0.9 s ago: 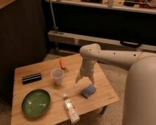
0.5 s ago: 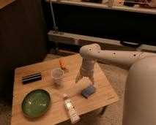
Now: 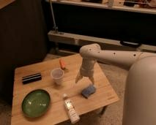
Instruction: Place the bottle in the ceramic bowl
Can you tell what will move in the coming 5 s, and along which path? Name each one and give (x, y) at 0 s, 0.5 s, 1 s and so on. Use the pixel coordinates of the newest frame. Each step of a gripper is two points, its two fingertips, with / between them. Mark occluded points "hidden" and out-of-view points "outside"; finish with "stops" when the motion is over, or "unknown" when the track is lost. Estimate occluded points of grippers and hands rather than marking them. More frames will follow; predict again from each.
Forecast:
clear plastic bottle: (71, 110) (71, 110) (71, 110) (71, 110) (71, 110) (71, 110) (69, 110) (66, 111) (66, 111) (66, 111) (65, 108)
robot's right gripper: (91, 84)/(76, 83) (91, 84)/(76, 83) (91, 84)/(76, 83) (91, 84)/(76, 83) (86, 90)/(71, 93) (77, 105)/(61, 113) (70, 109)/(55, 119) (72, 106)/(57, 115) (72, 106)/(57, 114) (70, 108)/(62, 112) (64, 107)/(63, 108)

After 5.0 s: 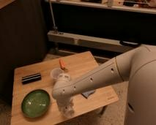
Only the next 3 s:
clear plastic bottle: (65, 108) (53, 112) (40, 112) (40, 105) (40, 106) (38, 107) (37, 108)
robot's right gripper: (64, 107)/(63, 108) (50, 113)/(48, 114) (36, 115)/(34, 116) (38, 107)/(37, 108) (42, 109)/(33, 115) (45, 105)/(27, 115) (45, 107)/(26, 120)

